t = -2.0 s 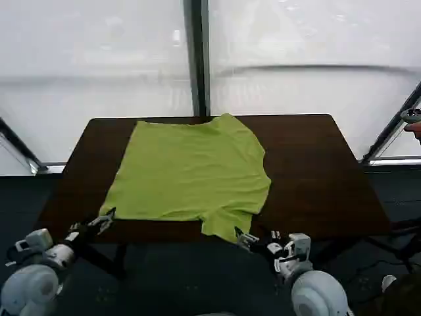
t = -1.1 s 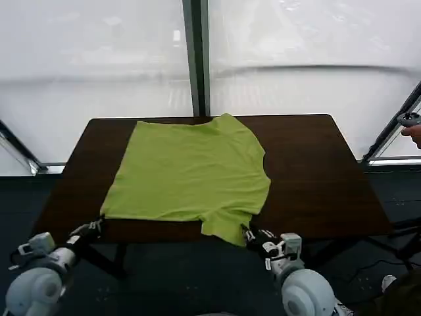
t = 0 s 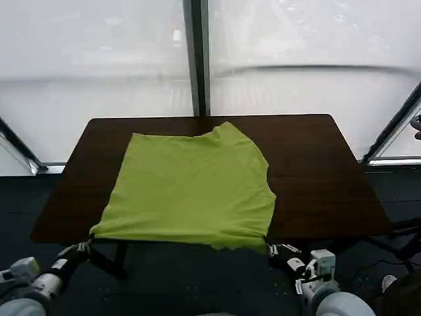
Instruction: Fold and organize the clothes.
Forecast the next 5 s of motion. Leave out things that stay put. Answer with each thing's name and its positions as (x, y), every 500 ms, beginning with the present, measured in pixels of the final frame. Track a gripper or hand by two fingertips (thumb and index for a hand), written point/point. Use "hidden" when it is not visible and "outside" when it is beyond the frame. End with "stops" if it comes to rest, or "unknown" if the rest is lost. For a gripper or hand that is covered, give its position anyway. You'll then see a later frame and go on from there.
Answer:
lime green T-shirt: (191, 188) (193, 181) (193, 177) (192, 174) (192, 170) (192, 170) (192, 170) (192, 170) (192, 171) (191, 176) (187, 186)
left gripper: (91, 234)/(94, 233) (95, 211)/(98, 211) (100, 200)/(102, 200) (104, 189)/(106, 189) (108, 178)/(111, 178) (107, 179)/(111, 180) (103, 190)/(120, 188) (103, 200)/(124, 196) (109, 204)/(116, 202) (105, 209)/(108, 208) (96, 223)/(100, 222)
right gripper: (264, 236)/(266, 236) (264, 215)/(266, 214) (259, 201)/(262, 200) (255, 187)/(258, 186) (251, 172)/(253, 172) (245, 171)/(251, 170) (254, 188)/(273, 182) (256, 201)/(278, 194) (261, 205)/(271, 199) (270, 206)/(272, 206) (271, 218)/(276, 216)
human hand: (420, 120)/(414, 136) outside outside outside (414, 97)/(401, 111) (413, 97)/(399, 111) (416, 103)/(404, 117) (416, 108)/(404, 123) (415, 111)/(404, 126) (417, 114)/(407, 129) (420, 119)/(410, 134)

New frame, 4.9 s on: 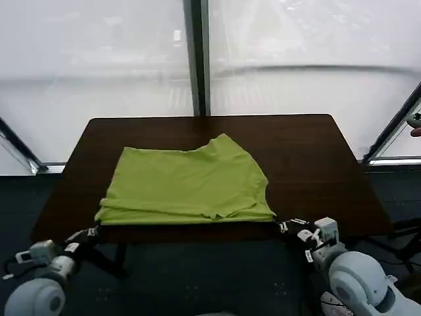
lime green T-shirt: (187, 185) (185, 192) (185, 192) (185, 192) (185, 192) (185, 192) (185, 192) (185, 192) (185, 192) (185, 191) (185, 196)
left gripper: (98, 221)/(101, 220) (86, 234)/(99, 232) (86, 206)/(106, 204) (88, 180)/(113, 177) (102, 159)/(119, 157) (117, 152)/(125, 153) (124, 151)/(128, 152) (122, 151)/(125, 152) (117, 151)/(120, 152) (112, 151)/(115, 152) (108, 161)/(111, 162)
right gripper: (273, 216)/(276, 215) (265, 226)/(278, 221) (259, 192)/(277, 185) (251, 162)/(272, 156) (236, 150)/(250, 147) (227, 149)/(236, 147) (226, 150)/(230, 149) (230, 148)/(232, 147) (233, 144)/(235, 143) (236, 140)/(239, 139) (245, 152)/(247, 151)
human hand: (420, 118)/(410, 134) (420, 120)/(410, 135) (418, 101)/(405, 114) (412, 85)/(399, 97) (395, 83)/(383, 93) (390, 83)/(378, 93) (389, 84)/(377, 94) (393, 83)/(381, 94) (400, 82)/(388, 93) (408, 81)/(395, 93) (413, 87)/(402, 99)

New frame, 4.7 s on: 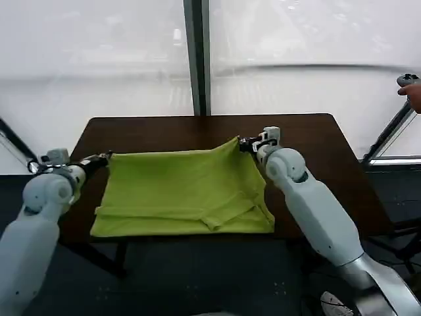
lime green T-shirt: (185, 191) (185, 199) (185, 207) (185, 209) (185, 210) (185, 210) (185, 210) (185, 209) (185, 207) stops
left gripper: (110, 151)/(112, 152) (107, 168)/(109, 169) (103, 185)/(106, 186) (99, 205)/(101, 205) (86, 215)/(100, 213) (86, 202)/(109, 197) (99, 191)/(118, 188) (104, 188)/(117, 187) (103, 186)/(110, 186) (101, 183)/(106, 184) (97, 182)/(109, 181)
right gripper: (237, 138)/(240, 138) (250, 161)/(252, 160) (262, 183)/(264, 182) (257, 197)/(260, 195) (251, 201)/(263, 196) (250, 185)/(272, 179) (249, 177)/(271, 173) (251, 176)/(268, 174) (256, 176)/(266, 174) (258, 174)/(264, 173) (251, 168)/(265, 165)
human hand: (410, 80)/(398, 92) (415, 91)/(405, 104) (420, 101)/(412, 115) (418, 108)/(408, 122) (417, 106)/(405, 120) (415, 100)/(403, 113) (411, 101)/(400, 113) (409, 102)/(397, 113) (408, 101)/(396, 113) (408, 99)/(395, 111) (409, 97)/(396, 107)

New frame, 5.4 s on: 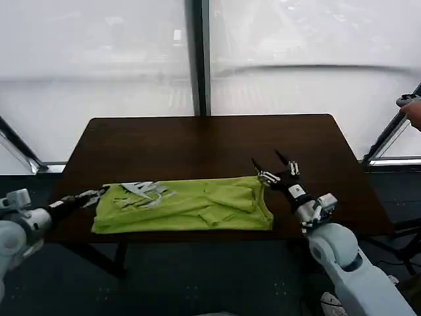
lime green T-shirt: (184, 205) (184, 205) (184, 205) (184, 205) (174, 206) (158, 206) (142, 206) (152, 205) (162, 203) (170, 202) (171, 203)
left gripper: (102, 190)/(109, 186) (101, 203)/(105, 196) (103, 211)/(109, 204) (113, 209)/(117, 205) (105, 208)/(109, 205) (86, 208)/(89, 205) (66, 207)/(69, 205) (104, 201)/(107, 198) (143, 194)/(145, 191) (176, 190)/(178, 187) (188, 197)/(191, 195)
right gripper: (252, 158)/(275, 149) (262, 170)/(287, 159) (267, 172)/(293, 163) (266, 174)/(292, 164) (265, 173)/(291, 163) (264, 168)/(290, 160) (262, 164)/(289, 156) (274, 170)/(301, 163) (285, 175)/(314, 170) (294, 180)/(323, 176) (292, 181)/(321, 178)
human hand: (410, 101)/(400, 111) (401, 109)/(397, 117) (402, 112)/(395, 122) (406, 114)/(400, 124) (406, 113)/(399, 122) (404, 108)/(395, 119) (401, 104)/(391, 116) outside outside outside outside

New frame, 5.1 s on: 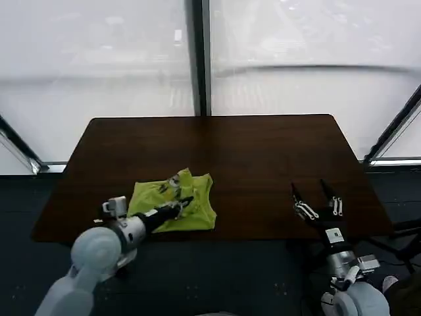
left gripper: (191, 199)/(193, 196) (209, 207)/(215, 198) (170, 190)/(188, 186) (139, 185)/(161, 184) (127, 191)/(150, 188) (121, 194)/(144, 190) (118, 197)/(142, 192) (118, 199)/(141, 195) stops
right gripper: (291, 182)/(321, 178) (285, 182)/(313, 176) (245, 191)/(270, 180) (216, 193)/(234, 182) (205, 188)/(216, 181) (208, 185)/(214, 180) (209, 194)/(219, 186) (205, 217)/(227, 201) (201, 228)/(217, 205) (201, 231)/(212, 209) (204, 225)/(209, 215)

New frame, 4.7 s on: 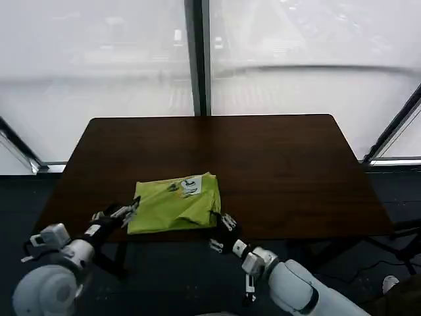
lime green T-shirt: (175, 204) (175, 204) (177, 204) (177, 204) (177, 204) (177, 204) (177, 204) (177, 203) (161, 201) (96, 190) (116, 179)
left gripper: (117, 201)/(140, 196) (116, 201)/(139, 196) (116, 200)/(141, 194) (124, 203)/(139, 197) (132, 206)/(139, 200) (139, 206)/(145, 202) (146, 207)/(152, 204) (147, 203)/(150, 201) (128, 198)/(132, 196) (68, 179)/(71, 176) (120, 166)/(123, 164)
right gripper: (201, 231)/(210, 211) (207, 221)/(208, 218) (211, 221)/(215, 212) (244, 204)/(261, 196) (271, 191)/(299, 184) (277, 190)/(306, 183) (283, 188)/(313, 183) (286, 186)/(316, 183) (284, 183)/(314, 180) (276, 177)/(305, 173) (288, 184)/(319, 182)
human hand: outside outside outside outside (417, 114)/(409, 124) (418, 115)/(412, 124) (420, 116)/(415, 125) (420, 114)/(417, 122) (417, 101)/(409, 112) outside outside

